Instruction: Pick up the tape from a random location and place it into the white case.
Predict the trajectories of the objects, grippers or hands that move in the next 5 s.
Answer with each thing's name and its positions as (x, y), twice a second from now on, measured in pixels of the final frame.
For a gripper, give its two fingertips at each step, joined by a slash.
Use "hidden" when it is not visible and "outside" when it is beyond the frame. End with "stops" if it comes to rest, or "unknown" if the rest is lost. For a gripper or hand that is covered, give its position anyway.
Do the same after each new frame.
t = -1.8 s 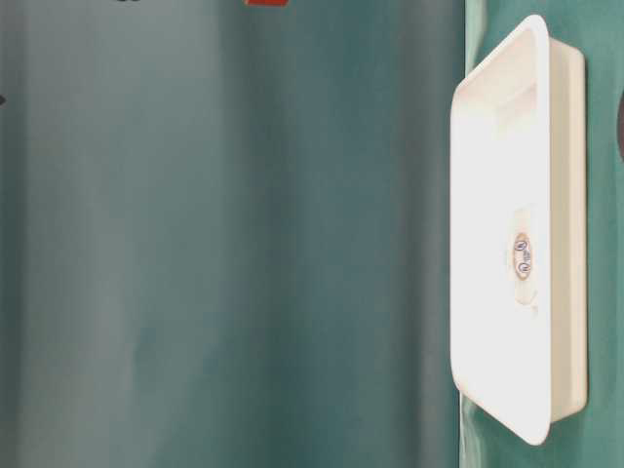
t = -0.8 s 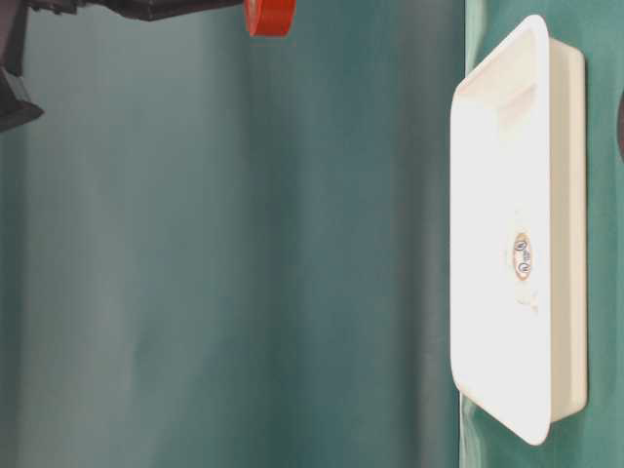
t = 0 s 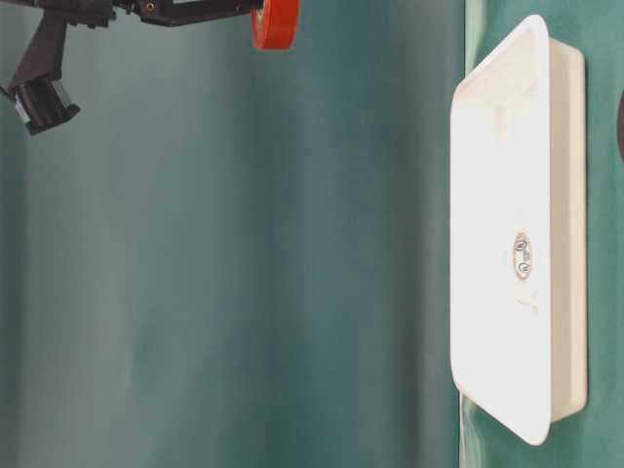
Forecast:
red tape roll: (276, 0) (283, 24) (275, 102) (270, 146) (299, 150) (373, 159) (440, 166) (477, 162) (499, 158) (510, 157) (513, 157)
right gripper: (275, 3)/(273, 0) (284, 23)/(282, 17) (277, 102)/(274, 99) (273, 147)/(270, 145) (302, 151)/(298, 149) (377, 161)/(372, 158) (445, 168)/(439, 164) (481, 163)/(475, 160) (502, 160)/(496, 156) (508, 159)/(506, 157) (465, 152)/(463, 152)

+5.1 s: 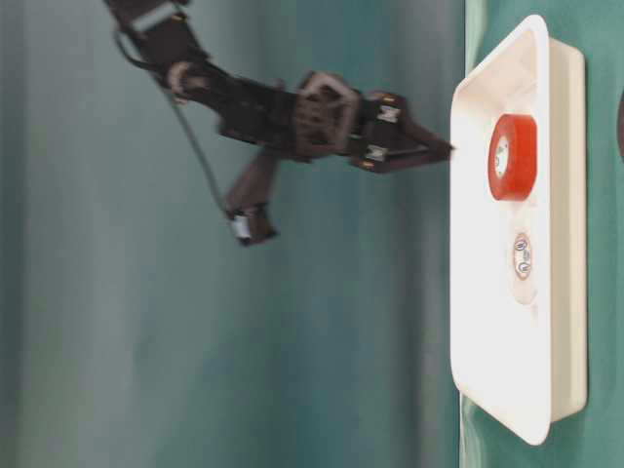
right gripper: (454, 150)/(451, 151) (392, 137)/(389, 139) (345, 131)/(342, 133) (361, 171)/(355, 174) (356, 166)/(346, 173) (277, 68)/(270, 90) outside outside outside outside outside

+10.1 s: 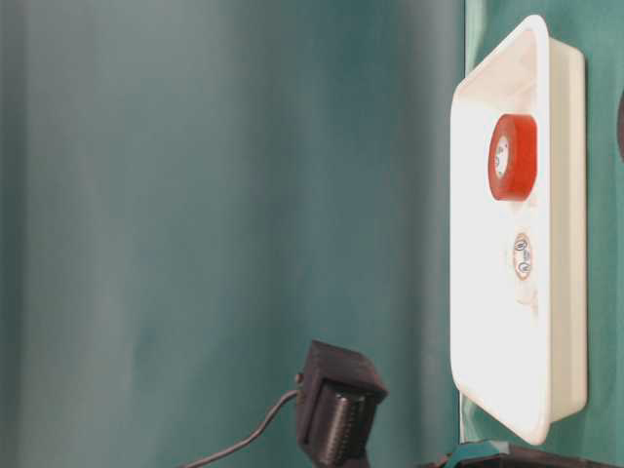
blue tape roll: hidden hidden hidden hidden hidden hidden hidden hidden (272, 466) (283, 463) (295, 453)
left gripper: outside outside outside outside outside outside outside outside outside (283, 466)/(280, 461) (295, 456)/(292, 450)

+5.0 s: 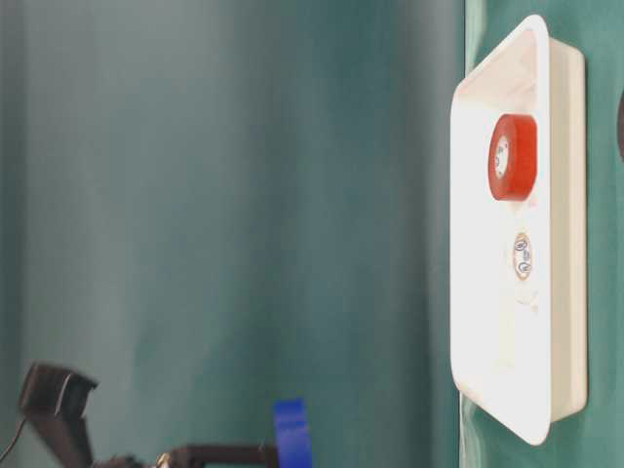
blue tape roll: (294, 453) (314, 346) (332, 341) (439, 349) (482, 350) (509, 349) (518, 348) stops
left gripper: (294, 456)/(292, 450) (314, 348)/(311, 344) (332, 344)/(328, 340) (441, 351)/(436, 348) (486, 353)/(480, 349) (514, 352)/(507, 348) (520, 347)/(516, 343) (469, 350)/(465, 347) (363, 364)/(358, 361) (347, 381)/(337, 367) (345, 398)/(330, 372)

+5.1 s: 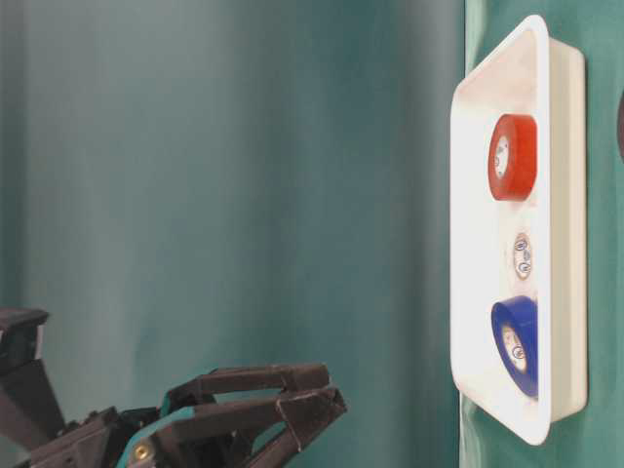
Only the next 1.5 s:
left gripper: (345, 402)/(329, 372) (317, 427)/(305, 389) (280, 458)/(273, 415) outside

